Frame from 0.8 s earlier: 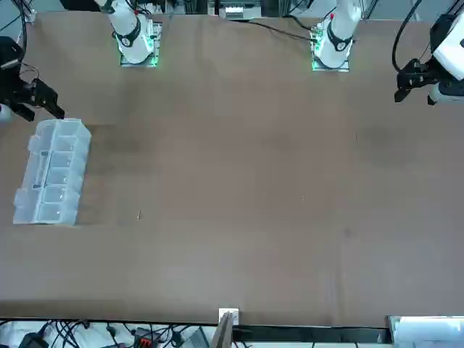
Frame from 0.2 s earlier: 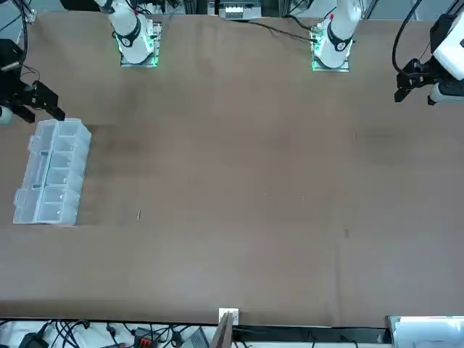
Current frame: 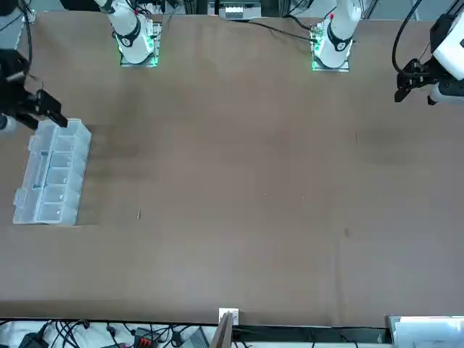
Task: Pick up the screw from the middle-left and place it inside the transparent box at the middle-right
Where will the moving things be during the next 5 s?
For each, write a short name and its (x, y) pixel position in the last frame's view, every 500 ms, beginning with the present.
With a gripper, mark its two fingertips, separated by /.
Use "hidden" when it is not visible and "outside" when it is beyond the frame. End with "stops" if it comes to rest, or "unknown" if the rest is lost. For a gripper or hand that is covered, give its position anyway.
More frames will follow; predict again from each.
small metal screw: (139, 215) (139, 215) (139, 215) (139, 215) hidden hidden hidden (140, 211) (138, 211) (125, 211) hidden
left gripper: (65, 126)/(36, 128) (88, 170)/(61, 173) (115, 203)/(91, 206) (136, 220)/(116, 220) (143, 220)/(125, 220) (146, 220)/(131, 219) (144, 218)/(134, 218) (143, 216)/(137, 216) (141, 216)/(136, 216) (128, 217)/(123, 217) (83, 202)/(78, 202)

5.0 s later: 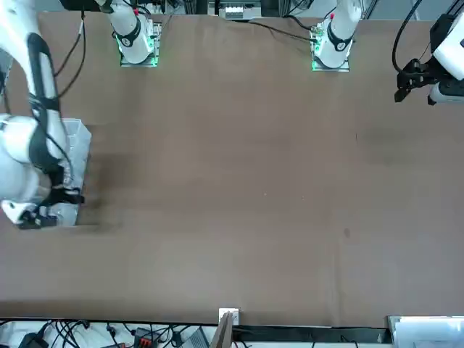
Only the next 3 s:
left gripper: (83, 202)/(78, 202) (65, 189)/(60, 189) (56, 182)/(51, 183) (58, 182)/(47, 184) (55, 178)/(36, 180) (46, 168)/(20, 170) (38, 161)/(9, 163)

